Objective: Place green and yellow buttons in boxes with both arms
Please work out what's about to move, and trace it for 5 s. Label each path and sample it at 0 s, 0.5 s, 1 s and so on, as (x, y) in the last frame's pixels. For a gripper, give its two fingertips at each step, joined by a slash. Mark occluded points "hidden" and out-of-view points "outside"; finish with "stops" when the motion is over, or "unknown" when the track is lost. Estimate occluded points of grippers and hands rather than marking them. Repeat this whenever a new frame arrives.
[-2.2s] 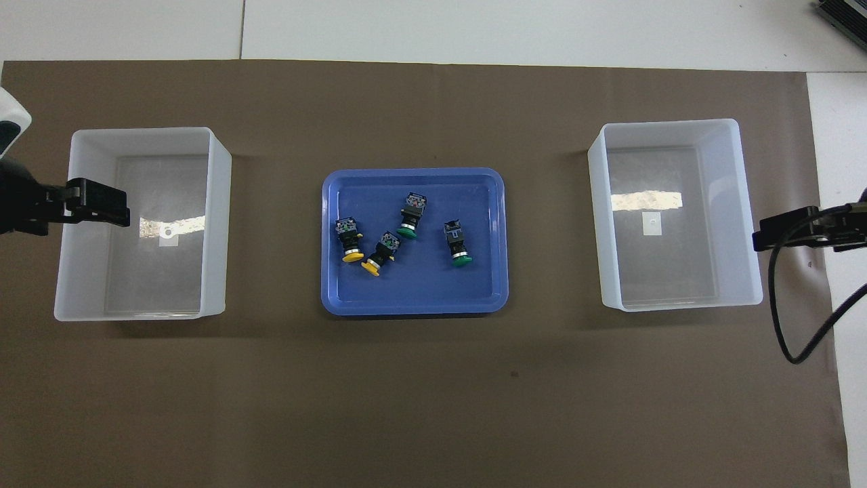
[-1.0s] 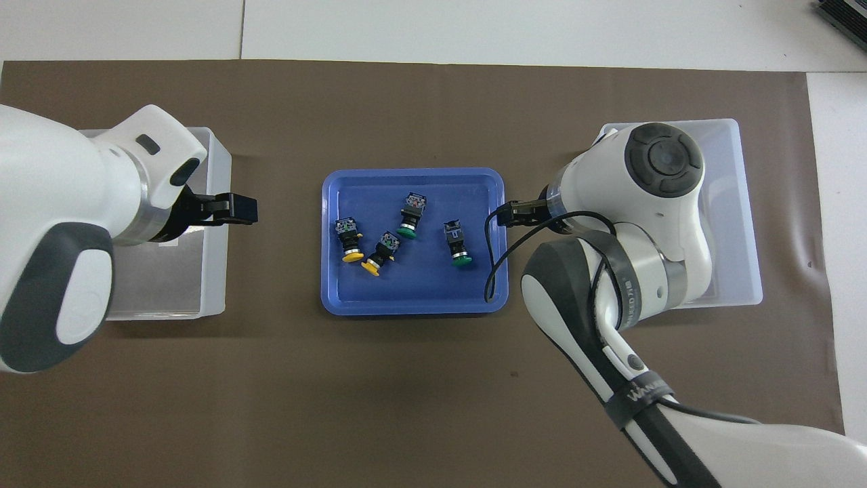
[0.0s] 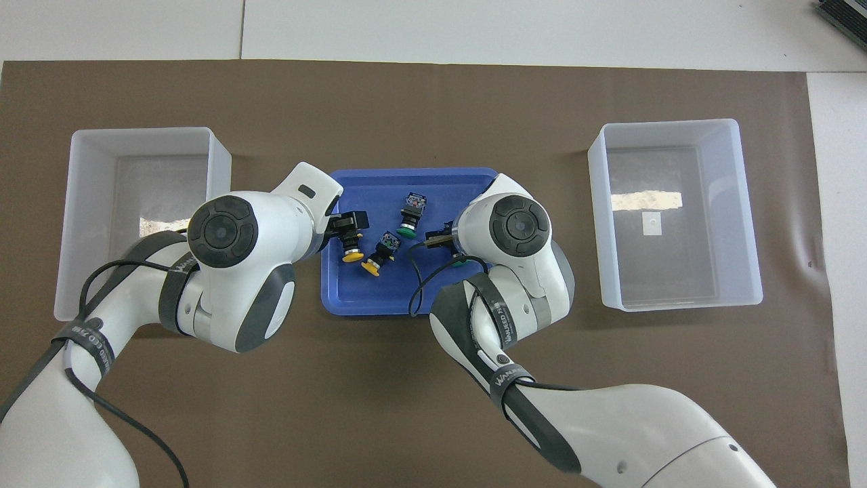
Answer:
yellow push button: (348, 240) (348, 240) (353, 240) (354, 237) (327, 219) (231, 184) (148, 201) (165, 218) (177, 225) stops
green push button: (457, 243) (467, 244) (578, 214) (654, 198) (667, 202) stops
robot's left gripper: (353, 221)/(305, 231) (369, 223)/(325, 234) (365, 223)/(331, 234) (367, 226)/(346, 234) (350, 207)/(328, 216) (241, 162)/(215, 172) (166, 190)/(139, 192) (184, 205)/(146, 209) (183, 177)/(130, 181) (263, 178)/(211, 188) (272, 180)/(221, 191)
robot's right gripper: (475, 232)/(439, 238) (474, 235)/(458, 237) (580, 195)/(561, 194) (673, 192)/(656, 192) (670, 194)/(654, 194) (681, 188)/(655, 188) (682, 165)/(631, 164) (526, 184)/(476, 172) (446, 203)/(400, 192) (442, 203)/(397, 198) (435, 200)/(404, 198)

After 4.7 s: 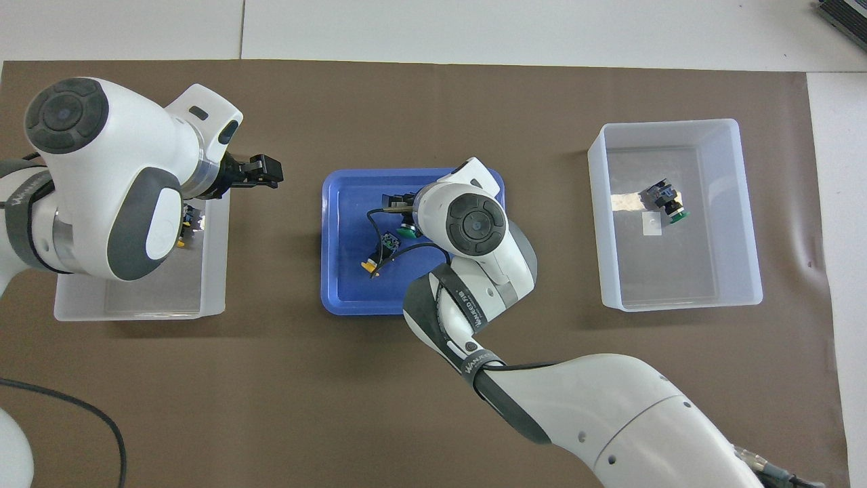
yellow push button: (381, 253) (381, 253) (381, 253) (381, 253) hidden hidden (383, 255) (383, 252) (270, 210) (157, 201) (117, 230)
green push button: (412, 216) (414, 216) (495, 189) (596, 187) (651, 218) (645, 242) stops
robot's left gripper: (271, 179)/(220, 190) (272, 181)/(221, 191) (277, 181)/(227, 192) (368, 218)/(321, 221) (413, 255)/(369, 252) (410, 252)/(367, 247) (402, 250)/(364, 245) (394, 246)/(373, 244) (315, 197)/(291, 198) (162, 186)/(136, 189) (134, 224)/(111, 227)
robot's right gripper: (443, 202)/(398, 200) (431, 199)/(410, 197) (493, 174)/(471, 172) (631, 150)/(607, 149) (665, 202)/(643, 204) (665, 221)/(638, 224) (703, 195)/(651, 194) (763, 196)/(702, 190) (853, 232)/(778, 222) (856, 239)/(780, 229) (861, 240)/(785, 230)

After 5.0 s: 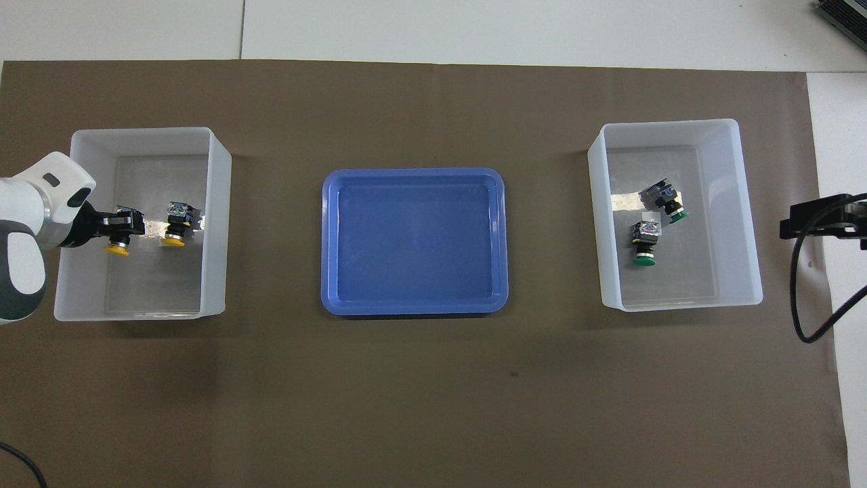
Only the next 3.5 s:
yellow push button: (121, 233) (146, 243) stops
robot's left gripper: (137, 226)/(114, 228) (141, 225)/(106, 228) (109, 199)/(55, 206) (116, 210)/(52, 215) (120, 221)/(49, 225) (119, 207)/(45, 212) (116, 192)/(41, 197) (108, 184)/(33, 190)

